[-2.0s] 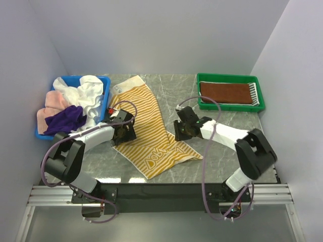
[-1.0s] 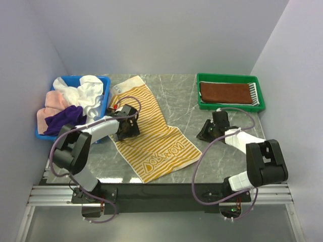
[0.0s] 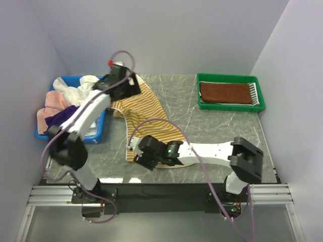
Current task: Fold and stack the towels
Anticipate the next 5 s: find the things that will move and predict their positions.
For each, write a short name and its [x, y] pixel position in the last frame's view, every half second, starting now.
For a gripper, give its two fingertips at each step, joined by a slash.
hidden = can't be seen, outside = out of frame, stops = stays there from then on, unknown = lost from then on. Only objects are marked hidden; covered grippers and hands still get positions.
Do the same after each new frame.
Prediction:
yellow striped towel: [148, 127] [148, 127] [148, 127] [148, 129] [148, 132] [152, 136] [158, 138] [158, 137] [158, 133] stops
robot's left gripper: [123, 97]/[139, 92] [92, 107]/[109, 100] [87, 106]/[103, 98] [87, 106]/[104, 97] [96, 106]/[112, 99] [99, 106]/[115, 100] [114, 113]/[129, 108] [107, 108]/[123, 102] [101, 108]/[117, 102] stops
robot's right gripper: [144, 165]/[148, 156] [139, 167]/[140, 160] [141, 164]/[141, 164] [143, 175]/[143, 169] [155, 139]/[161, 135] [162, 143]/[167, 139] [170, 148]/[176, 145] [152, 169]/[154, 162] [151, 154]/[154, 150] [146, 156]/[149, 150] [142, 167]/[144, 162]

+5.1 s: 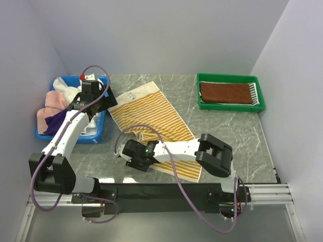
yellow striped towel: [157, 132] [157, 132] [158, 135] [159, 139] [159, 139] [162, 141] [166, 144] [166, 144] [166, 144] [167, 144] [167, 150]
robot's left gripper: [99, 108]/[115, 102] [99, 108]/[115, 101] [99, 108]/[115, 101] [103, 108]/[118, 102] [121, 112]/[136, 107] [126, 109]/[141, 104] [125, 100]/[139, 97] [122, 101]/[135, 98] [124, 103]/[134, 101] [124, 104]/[134, 101] [121, 114]/[132, 111]
robot's right gripper: [141, 168]/[143, 163] [144, 169]/[144, 169] [143, 181]/[143, 181] [148, 156]/[151, 150] [169, 121]/[174, 119] [178, 127]/[183, 127] [186, 122]/[191, 121] [182, 93]/[188, 91] [183, 95]/[188, 92] [180, 110]/[184, 106] [183, 126]/[187, 122]

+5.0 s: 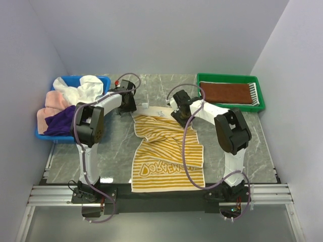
robot's left gripper: [121, 115]/[132, 112] [118, 116]/[133, 114] [115, 116]/[131, 115] [115, 116]/[132, 115] [116, 116]/[132, 115] [116, 117]/[133, 116] [117, 118]/[133, 117] [125, 114]/[135, 114] [128, 113]/[135, 113] [133, 113]/[137, 113] [136, 112]/[136, 112]
robot's right gripper: [183, 127]/[187, 123] [185, 124]/[192, 118] [186, 114]/[191, 111] [186, 117]/[191, 113] [186, 116]/[190, 113] [186, 116]/[192, 112] [187, 118]/[187, 118] stops

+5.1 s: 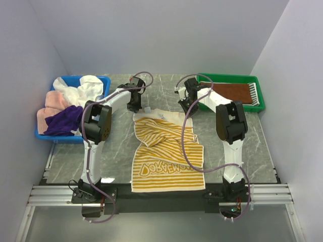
yellow striped towel: [167, 152] [166, 144] [165, 127] [163, 109] [163, 117] [163, 126] [164, 133] [164, 134] stops
robot's left gripper: [136, 112]/[136, 112] [131, 99]/[131, 99] [129, 62]/[129, 62] [126, 47]/[126, 47] [128, 66]/[128, 66] [125, 80]/[125, 80] [127, 100]/[127, 100] [127, 113]/[127, 113] [127, 126]/[127, 126] [125, 123]/[125, 123] [126, 142]/[126, 142]
robot's right gripper: [187, 118]/[187, 118] [188, 104]/[188, 104] [192, 67]/[192, 67] [193, 46]/[193, 46] [193, 69]/[193, 69] [194, 82]/[194, 82] [196, 102]/[196, 102] [196, 115]/[196, 115] [194, 126]/[194, 126] [196, 122]/[196, 122] [195, 140]/[195, 140]

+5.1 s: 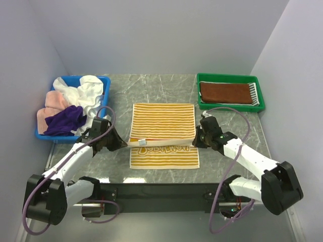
yellow striped towel: [164, 137] [164, 137] [165, 138] [165, 139] [165, 139] [165, 139] [164, 133] [163, 123] stops
robot's left gripper: [126, 144]/[126, 144] [126, 142]/[126, 142] [125, 142]/[125, 142] [127, 153]/[128, 152] [119, 159]/[129, 149] [124, 134]/[133, 129] [137, 121]/[141, 118] [136, 105]/[143, 100] [129, 111]/[139, 104] [129, 142]/[136, 137] [131, 141]/[136, 136]
robot's right gripper: [194, 143]/[194, 143] [194, 142]/[194, 142] [197, 142]/[197, 142] [196, 153]/[196, 153] [192, 153]/[199, 155] [191, 137]/[197, 139] [185, 123]/[189, 125] [182, 104]/[186, 106] [186, 106]/[194, 111] [191, 131]/[198, 135] [191, 132]/[198, 136]

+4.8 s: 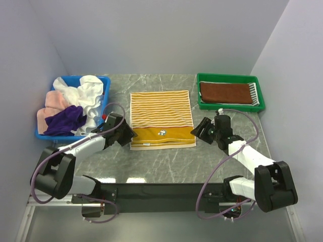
robot's left gripper: [131, 140]/[137, 135] [131, 142]/[137, 137] [133, 139]/[138, 135] [136, 137]/[136, 137] [136, 137]/[136, 137] [136, 137]/[136, 137] [136, 137]/[136, 137] [135, 137]/[135, 137] [132, 138]/[132, 138] [131, 137]/[131, 137] [133, 148]/[133, 148]
robot's right gripper: [191, 132]/[198, 136] [191, 131]/[198, 136] [191, 132]/[198, 136] [191, 135]/[197, 139] [191, 137]/[195, 140] [191, 137]/[195, 140] [191, 135]/[195, 137] [191, 137]/[194, 139] [193, 137]/[193, 137] [195, 133]/[195, 133] [195, 143]/[195, 143]

